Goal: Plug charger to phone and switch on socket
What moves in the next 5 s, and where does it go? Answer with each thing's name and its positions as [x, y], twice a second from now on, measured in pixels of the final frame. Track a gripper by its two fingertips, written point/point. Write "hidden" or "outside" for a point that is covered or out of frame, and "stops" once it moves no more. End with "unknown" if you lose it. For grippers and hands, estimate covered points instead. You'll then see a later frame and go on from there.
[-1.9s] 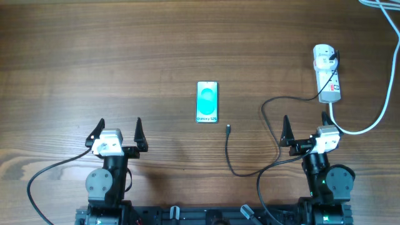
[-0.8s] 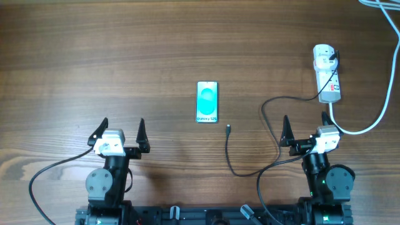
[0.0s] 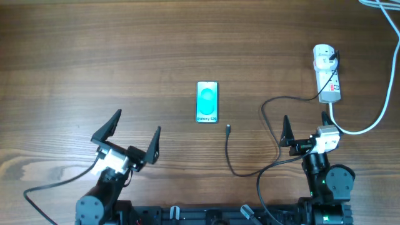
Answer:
blue-screen smartphone: [207, 102] [207, 102] [207, 102] [207, 102] [207, 102] [207, 102] [207, 102] [206, 102] [210, 103] [216, 83] [212, 72]
robot's left gripper: [121, 109]/[158, 126] [116, 82]/[154, 97] [158, 82]/[191, 90] [191, 101]/[222, 101] [193, 103]/[221, 101] [193, 101]/[220, 101] [193, 101]/[221, 102] [197, 101]/[218, 102] [200, 104]/[221, 104] [214, 89]/[227, 75] [202, 68]/[203, 46]

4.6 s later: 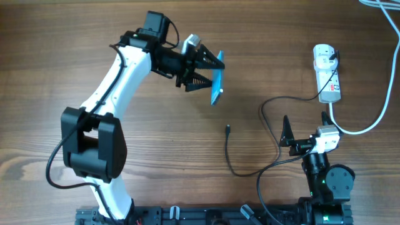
blue-screen smartphone: [217, 77] [211, 71] [205, 64] [201, 60] [201, 60] [201, 60] [201, 60] [201, 60] [201, 60] [201, 60] hidden
robot's left gripper: [214, 84]/[224, 67] [200, 67]/[202, 45] stops
robot's right gripper: [286, 117]/[321, 113] [283, 117]/[313, 113] [276, 120]/[290, 119] [277, 103]/[303, 114] [244, 93]/[279, 97] [208, 92]/[244, 87] [231, 72]/[271, 77] [236, 69]/[276, 75] [222, 75]/[260, 78] [182, 87]/[219, 81] [192, 65]/[212, 66]

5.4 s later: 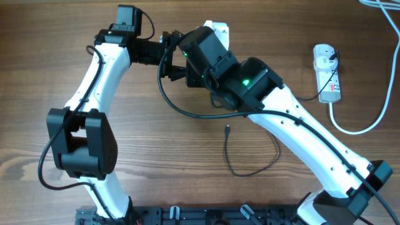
blue-screen smartphone: hidden hidden hidden hidden [208, 64] [205, 63] [202, 63] [202, 62] [198, 61] [191, 64] [189, 65]
robot's left gripper: [199, 70]/[202, 46] [199, 70]/[202, 46] [199, 70]/[202, 46] [198, 73]/[203, 42] [198, 74]/[203, 41] [200, 69]/[202, 44] [201, 63]/[201, 49] [201, 57]/[201, 56] [197, 60]/[198, 60] [189, 65]/[189, 65] [189, 66]/[189, 66]
robot's right gripper: [192, 63]/[210, 64] [194, 63]/[208, 63] [195, 63]/[205, 63] [200, 63]/[201, 63] [212, 63]/[212, 64] [208, 60]/[208, 61] [203, 62]/[203, 63] [201, 48]/[205, 74] [266, 57]/[296, 83] [248, 90]/[280, 106] [246, 91]/[279, 105]

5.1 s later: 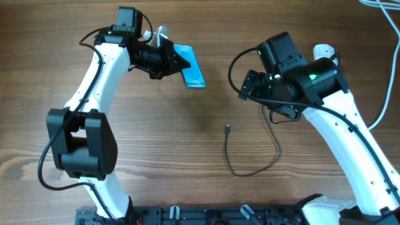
blue-screen smartphone: [189, 66] [186, 67] [186, 68] [187, 68] [187, 68] [187, 68] [187, 68] [187, 68] [187, 68] [189, 60] [193, 48]
robot's left gripper: [189, 66]/[189, 66] [184, 67]/[184, 67] [185, 69]/[186, 69] [184, 68]/[185, 68] [184, 68]/[185, 68] [184, 68]/[184, 68] [184, 68]/[184, 68] [184, 68]/[184, 68] [184, 68]/[184, 68] [184, 68]/[185, 68] [195, 45]/[196, 45]
robot's right gripper: [246, 92]/[279, 105] [242, 104]/[273, 114] [224, 123]/[243, 126] [225, 132]/[236, 134] [222, 135]/[231, 136] [224, 136]/[233, 138] [225, 137]/[232, 137] [224, 137]/[229, 138] [225, 137]/[227, 138] [224, 137]/[224, 137] [223, 132]/[224, 132]

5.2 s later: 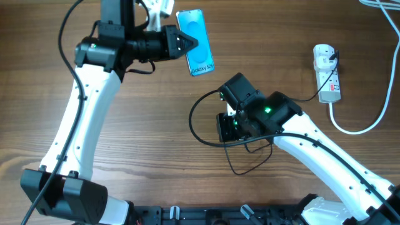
blue-screen smartphone: [195, 43] [202, 56] [207, 61] [209, 61] [208, 61] [208, 61] [208, 60] [207, 60] [206, 59] [201, 58] [198, 63]
black charger cable plug: hidden [211, 106] [209, 105] [208, 103] [209, 101] [209, 100] [209, 98] [209, 97] [208, 96] [204, 95] [200, 98]
robot's left gripper: [196, 44]/[196, 44] [200, 59]/[200, 59] [208, 62]/[208, 62] [208, 61]/[208, 61] [208, 61]/[208, 61] [208, 61]/[208, 61] [207, 61]/[208, 61] [207, 60]/[207, 60] [207, 60]/[207, 60] [202, 58]/[202, 58] [200, 63]/[200, 63]
robot's right gripper: [223, 132]/[224, 132] [215, 117]/[216, 117] [211, 116]/[211, 115] [210, 113]/[210, 113] [209, 113]/[210, 113] [210, 110]/[210, 110] [209, 109]/[209, 108] [210, 108]/[210, 107] [209, 106]/[209, 106] [204, 101]/[205, 101] [205, 104]/[215, 101]

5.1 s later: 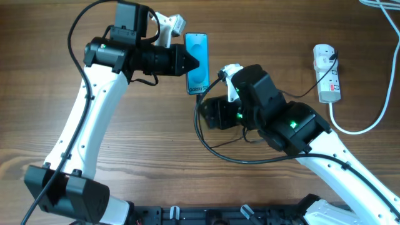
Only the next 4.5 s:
blue-screen smartphone: [197, 64] [204, 81] [207, 91] [210, 95] [210, 98] [208, 99] stops
black charger cable plug: [199, 99] [204, 111] [206, 118] [208, 122] [208, 124] stops
robot's left gripper: [197, 64]/[197, 64] [206, 86]/[207, 86] [207, 92]/[208, 92] [210, 95]/[211, 95] [209, 99]/[212, 98] [204, 99]/[210, 98] [197, 99]/[208, 98] [187, 101]/[209, 98] [153, 82]/[182, 77] [136, 79]/[166, 75]
robot's right gripper: [199, 109]/[224, 103] [215, 111]/[246, 113] [213, 111]/[244, 115] [212, 112]/[243, 116] [212, 113]/[243, 116] stops

